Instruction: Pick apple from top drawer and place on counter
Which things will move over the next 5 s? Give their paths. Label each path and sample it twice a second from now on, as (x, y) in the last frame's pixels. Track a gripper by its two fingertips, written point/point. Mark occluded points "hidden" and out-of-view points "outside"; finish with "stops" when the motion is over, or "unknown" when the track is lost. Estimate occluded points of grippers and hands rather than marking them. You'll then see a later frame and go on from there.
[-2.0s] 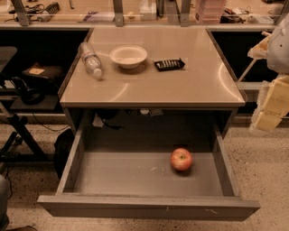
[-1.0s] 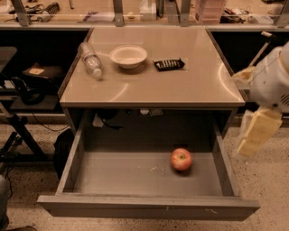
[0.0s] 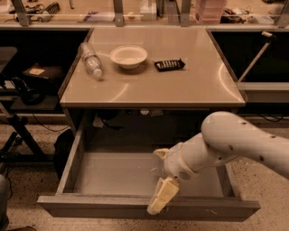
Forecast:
robot gripper: (154, 152)/(152, 212) (159, 139)/(153, 201) (164, 126)/(154, 190) (169, 116)/(155, 182) (170, 115)/(156, 180) (173, 95)/(155, 156) (173, 95)/(156, 156) (186, 96)/(175, 156) (191, 97)/(182, 156) (194, 97)/(192, 157) (208, 97)/(210, 158)

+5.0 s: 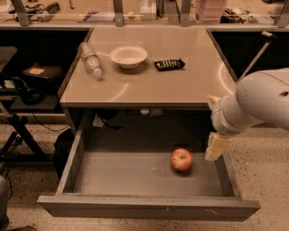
red apple: (181, 160) (181, 160) (181, 160) (181, 160) (181, 160) (181, 160) (181, 160) (180, 156) (184, 157) (189, 159) (198, 152)
robot gripper: (208, 97)/(210, 158) (202, 105)/(205, 165) (185, 129)/(189, 184) (184, 128)/(189, 181) (182, 128)/(187, 178) (178, 130)/(184, 177) (175, 134)/(180, 176) (173, 141)/(176, 170) (175, 143)/(178, 170) (180, 145)/(183, 173) (187, 136)/(190, 170)

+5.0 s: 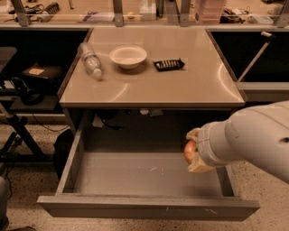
red apple: (198, 152) (205, 121) (205, 111) (198, 90) (192, 69) (189, 60) (193, 53) (207, 58) (211, 65) (206, 68) (205, 67)
robot gripper: (187, 136)/(190, 170) (193, 102)/(196, 143) (193, 90)/(194, 134) (184, 70)/(190, 112) (178, 55)/(191, 87) (176, 46)/(188, 76) (180, 40)/(191, 68) (195, 47)/(206, 70) (201, 55)/(210, 76) (197, 59)/(204, 79) (196, 58)/(203, 78)

